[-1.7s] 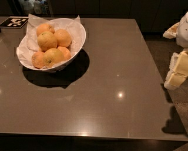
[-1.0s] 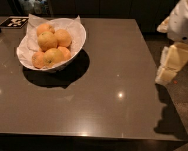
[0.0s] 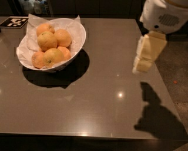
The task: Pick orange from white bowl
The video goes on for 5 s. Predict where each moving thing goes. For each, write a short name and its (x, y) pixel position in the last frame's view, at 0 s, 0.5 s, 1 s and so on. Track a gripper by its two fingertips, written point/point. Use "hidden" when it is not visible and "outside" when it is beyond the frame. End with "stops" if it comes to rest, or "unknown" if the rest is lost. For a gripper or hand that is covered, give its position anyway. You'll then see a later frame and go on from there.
robot gripper: (138, 73)/(141, 21) (118, 58)/(122, 15) (105, 51)/(110, 11) (92, 47)/(97, 8) (75, 42)/(80, 5) (64, 40)/(69, 4) (56, 45)/(60, 7) (48, 48)/(53, 11) (45, 45)/(51, 13) (44, 44)/(50, 17) (46, 48)/(53, 24)

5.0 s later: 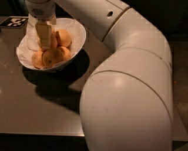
robot gripper: (46, 48)/(53, 24) (47, 48)/(53, 28) (47, 48)/(53, 29) (47, 48)/(54, 29) (48, 47)/(54, 29) (47, 48)/(54, 28) (46, 49)/(55, 22) (45, 51)/(55, 20) (40, 50)/(51, 19) (34, 47)/(46, 19) (36, 42)/(45, 26)

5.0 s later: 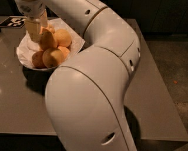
robot gripper: (36, 42)/(45, 26) (38, 44)/(48, 28) (41, 47)/(52, 30) (44, 49)/(54, 31) (44, 49)/(54, 33) (45, 49)/(53, 35) stops

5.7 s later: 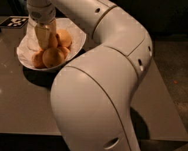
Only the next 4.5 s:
orange: (48, 41) (48, 41) (48, 41) (48, 41) (48, 41) (44, 33) (38, 25) (39, 26) (42, 29) (45, 31)
robot gripper: (45, 49)/(53, 35) (43, 50)/(54, 32) (43, 49)/(54, 32) (45, 48)/(53, 34) (45, 48)/(53, 35) (40, 40)/(49, 26) (33, 33)/(45, 18) (34, 34)/(46, 19) (36, 37)/(50, 21) (38, 40)/(53, 24)

